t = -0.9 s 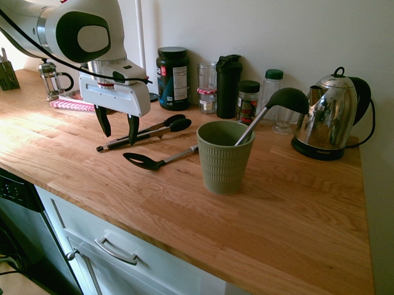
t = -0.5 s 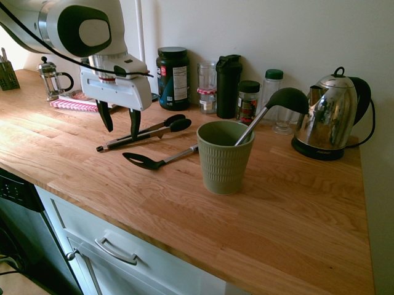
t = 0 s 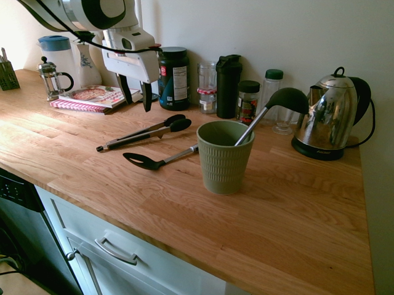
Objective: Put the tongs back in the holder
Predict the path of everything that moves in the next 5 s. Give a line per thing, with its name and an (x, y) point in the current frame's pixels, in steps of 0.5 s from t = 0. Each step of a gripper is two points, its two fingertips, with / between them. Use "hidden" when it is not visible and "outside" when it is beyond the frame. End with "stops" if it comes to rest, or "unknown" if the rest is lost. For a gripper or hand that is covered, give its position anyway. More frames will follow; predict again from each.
black and steel tongs: (148, 132) (148, 132) (148, 132) (148, 132) (148, 132) (148, 133) (151, 128) (157, 97) (171, 45) (199, 26) (225, 67)
robot gripper: (130, 104)/(147, 112) (152, 111)/(166, 119) (156, 116)/(169, 123) (157, 119)/(168, 127) (157, 123)/(166, 129) (157, 126)/(162, 130) (159, 120)/(162, 123) (160, 87)/(164, 90) (159, 56)/(163, 58) outside (230, 65)/(235, 69)

